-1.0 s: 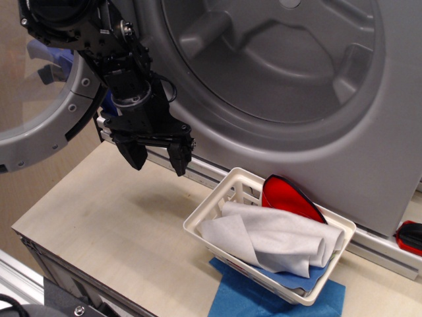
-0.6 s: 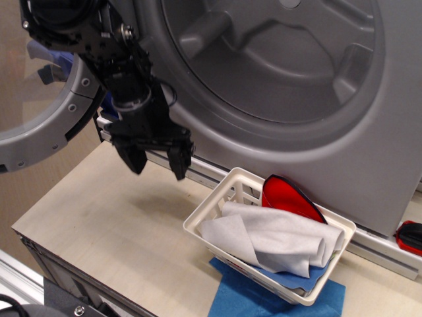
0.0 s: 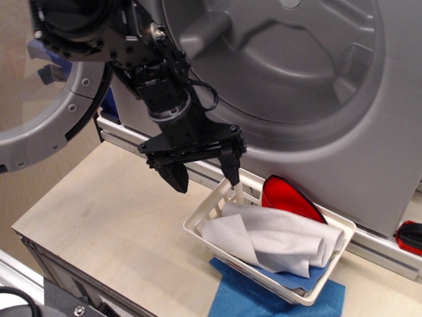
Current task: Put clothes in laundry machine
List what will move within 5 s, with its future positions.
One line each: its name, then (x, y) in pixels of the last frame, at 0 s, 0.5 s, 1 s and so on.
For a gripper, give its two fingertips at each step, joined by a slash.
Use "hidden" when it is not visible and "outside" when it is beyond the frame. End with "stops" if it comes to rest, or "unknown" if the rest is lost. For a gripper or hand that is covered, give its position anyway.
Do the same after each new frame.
light grey cloth: (270, 237) (270, 237) (270, 237) (271, 237) (276, 239) (273, 242) (265, 247) (266, 208) (237, 147) (247, 116) (270, 99)
small blue cloth: (285, 265) (285, 265) (285, 265) (286, 265) (291, 265) (290, 267) (288, 269) (283, 233) (248, 172) (261, 139) (288, 122)
large red cloth with black trim: (293, 213) (293, 213) (293, 213) (293, 215) (297, 225) (298, 232) (295, 231) (301, 196) (272, 131) (281, 97) (303, 79)
black robot gripper: (183, 193)/(235, 185) (222, 208)/(277, 189) (251, 221)/(298, 189) (261, 234)/(306, 205) (262, 250)/(304, 223) (257, 256)/(297, 234) (256, 250)/(278, 238) (255, 204)/(277, 194) (222, 139)/(244, 131) (235, 109)/(256, 101) (262, 96)/(282, 89)

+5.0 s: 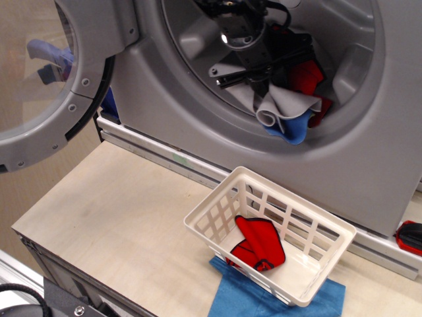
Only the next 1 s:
small blue cloth: (288, 122) (291, 124) (282, 132)
black robot gripper: (262, 96)/(282, 89) (265, 99)/(296, 89) (257, 108)/(305, 95)

